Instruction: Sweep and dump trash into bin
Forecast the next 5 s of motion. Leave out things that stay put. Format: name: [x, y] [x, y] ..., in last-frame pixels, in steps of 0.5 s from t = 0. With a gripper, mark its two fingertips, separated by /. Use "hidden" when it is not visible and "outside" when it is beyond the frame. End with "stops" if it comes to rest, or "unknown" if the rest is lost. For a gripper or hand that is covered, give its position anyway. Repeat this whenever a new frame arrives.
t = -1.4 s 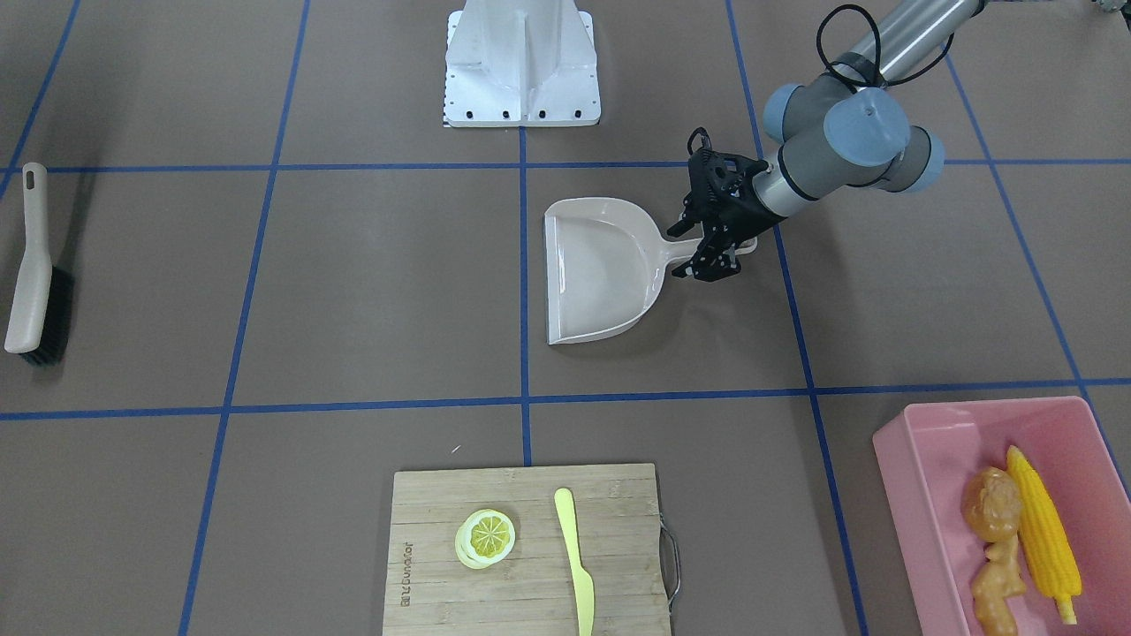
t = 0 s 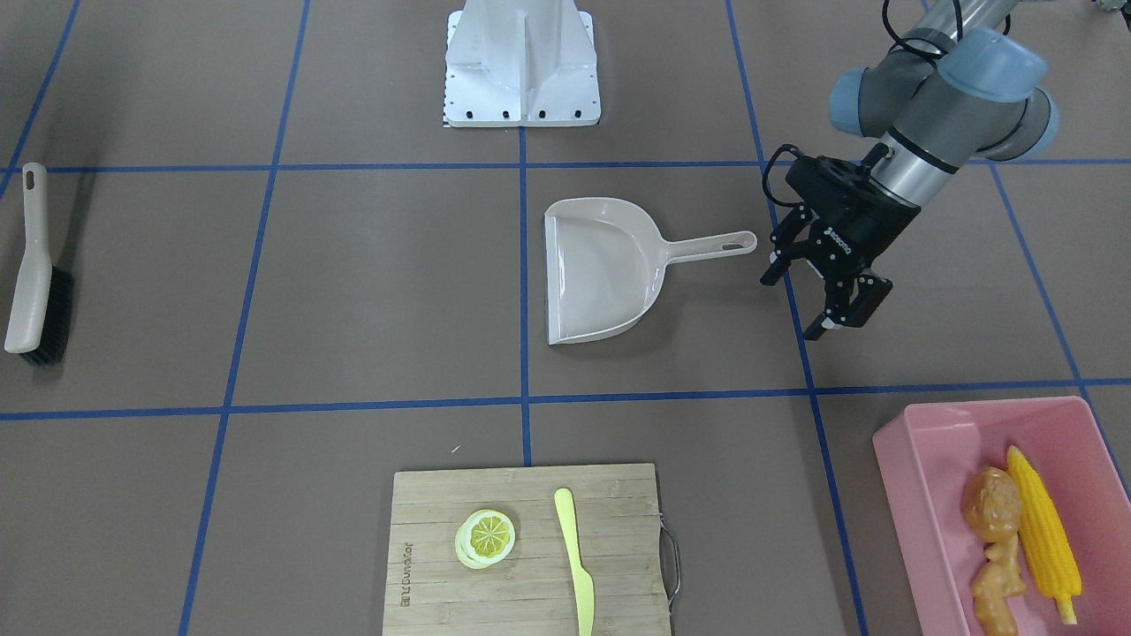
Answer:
robot's left gripper: [810, 340]/[771, 290] [897, 369]/[838, 323] [945, 349]/[876, 312] [1048, 306]/[979, 278] outside/[1069, 250] outside/[1125, 220] outside outside stops

